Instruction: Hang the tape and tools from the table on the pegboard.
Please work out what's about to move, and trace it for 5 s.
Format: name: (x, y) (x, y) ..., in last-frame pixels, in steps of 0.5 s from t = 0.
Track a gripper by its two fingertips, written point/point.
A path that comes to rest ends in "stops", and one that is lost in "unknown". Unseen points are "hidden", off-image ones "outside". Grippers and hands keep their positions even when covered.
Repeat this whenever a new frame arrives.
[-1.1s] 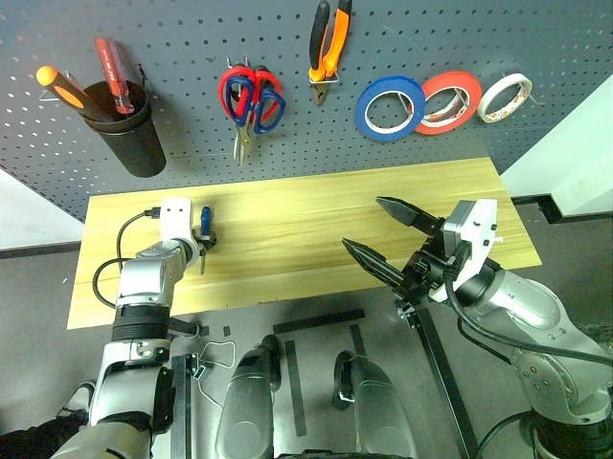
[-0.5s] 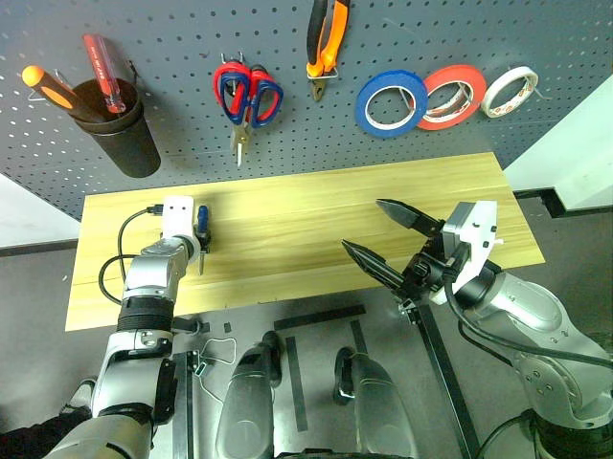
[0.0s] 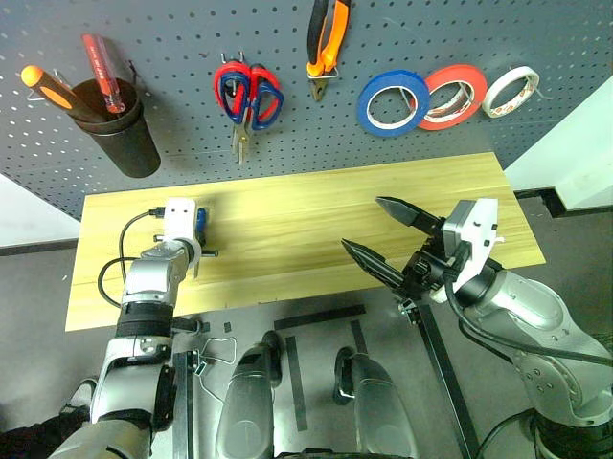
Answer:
blue-handled screwdriver: (199, 239) (214, 199) (228, 159) (197, 100) (148, 66) (129, 52) (135, 54) (119, 94) (131, 127) (150, 156) (170, 186)
left gripper: (192, 236)/(204, 236) (205, 195)/(219, 197) (218, 153)/(234, 158) (186, 91)/(205, 95) (136, 52)/(156, 56) (119, 36)/(140, 41) (124, 40)/(145, 45) (67, 40)/(125, 44) (102, 111)/(160, 118) (164, 199)/(210, 210) (226, 288)/(260, 302)
right gripper: (341, 239)/(375, 198) (343, 226)/(377, 183) (344, 213)/(379, 168) (346, 208)/(379, 161) (347, 211)/(378, 163) (358, 199)/(390, 145) (368, 197)/(402, 140) (375, 202)/(410, 146) (387, 237)/(420, 196) (400, 281)/(432, 256) (414, 324)/(443, 317)

